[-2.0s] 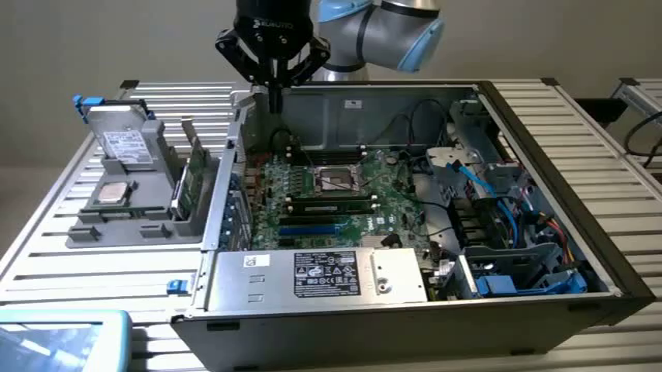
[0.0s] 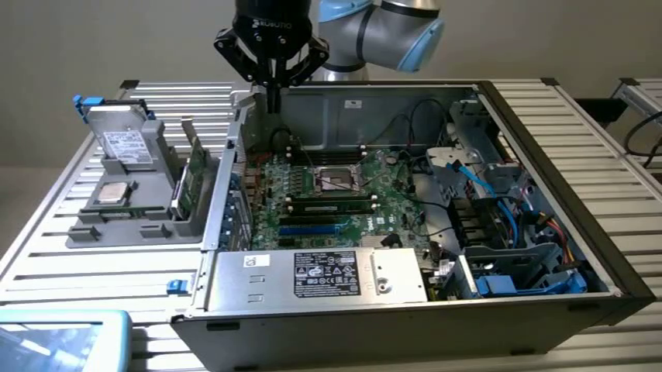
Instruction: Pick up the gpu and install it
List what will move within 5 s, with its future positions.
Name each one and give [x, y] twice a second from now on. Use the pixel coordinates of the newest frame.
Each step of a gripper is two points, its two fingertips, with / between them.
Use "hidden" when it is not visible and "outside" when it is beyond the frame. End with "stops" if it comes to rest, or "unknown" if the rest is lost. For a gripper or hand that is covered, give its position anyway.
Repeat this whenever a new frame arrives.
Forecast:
gripper: [273, 107]/[272, 107] [265, 107]/[264, 107] [249, 108]/[248, 108] [236, 111]/[234, 111] [223, 114]/[221, 114] [208, 119]/[207, 119] [193, 123]/[192, 123] [178, 125]/[177, 125] [163, 128]/[162, 128] stops

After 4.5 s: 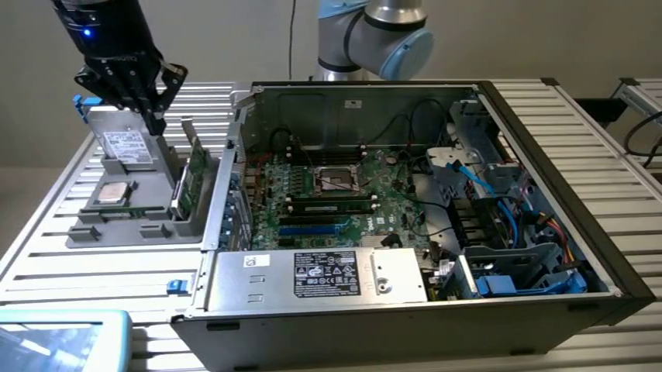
gripper: [158, 129]/[157, 129] [160, 128]/[159, 128] [160, 127]/[159, 127] [160, 127]/[159, 127] [160, 127]/[159, 127] [160, 127]/[159, 127] [166, 127]/[153, 127] [172, 127]/[146, 126] [169, 132]/[141, 131] [170, 135]/[142, 135] [171, 140]/[143, 140]

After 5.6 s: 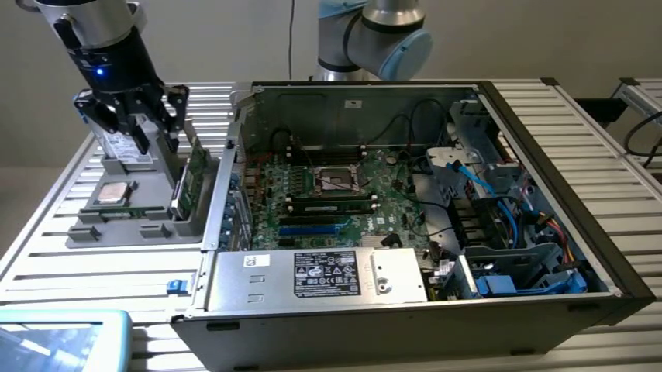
gripper: [173, 146]/[145, 147] [175, 152]/[147, 153] [177, 157]/[150, 158] [181, 161]/[155, 163] [184, 166]/[158, 168] [187, 170]/[161, 172] [189, 173]/[163, 174] [190, 172]/[164, 174] [190, 174]/[165, 175] [192, 176]/[168, 178] [194, 178]/[169, 179]

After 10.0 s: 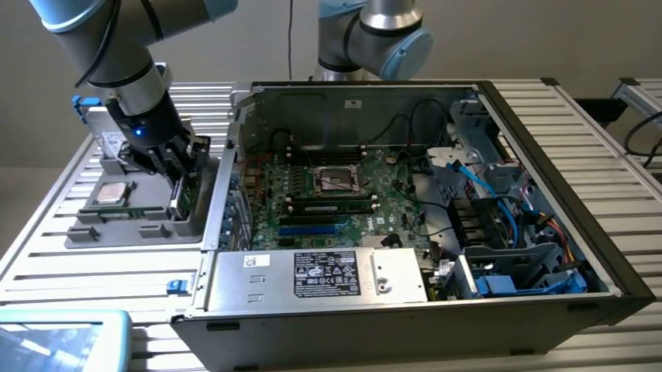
green graphics card: [188, 181] [188, 181] [186, 180] [184, 179] [180, 171] [177, 161] [174, 151] [171, 141] [171, 130] [177, 115] [185, 101]
gripper: [190, 182]/[179, 183] [190, 182]/[179, 183] [189, 181]/[178, 182] [187, 176]/[175, 177] [183, 166]/[171, 167] [179, 156]/[167, 156] [176, 145]/[163, 145] [174, 133]/[161, 133] [173, 120]/[160, 121] [179, 106]/[166, 107] [191, 92]/[177, 92]

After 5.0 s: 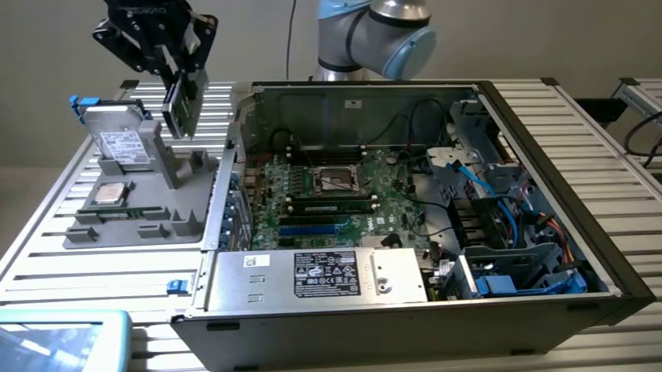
green graphics card: [185, 101] [197, 88] [212, 84] [228, 83] [244, 85] [263, 86] [281, 89] [299, 92] [316, 94] [334, 96] [348, 97]
gripper: [191, 92]/[177, 92] [205, 77]/[190, 78] [221, 73]/[206, 73] [236, 74]/[221, 74] [253, 75]/[238, 75] [271, 76]/[256, 76] [289, 77]/[274, 78] [305, 83]/[291, 83] [323, 87]/[309, 87] [339, 88]/[325, 88] [353, 90]/[340, 90]

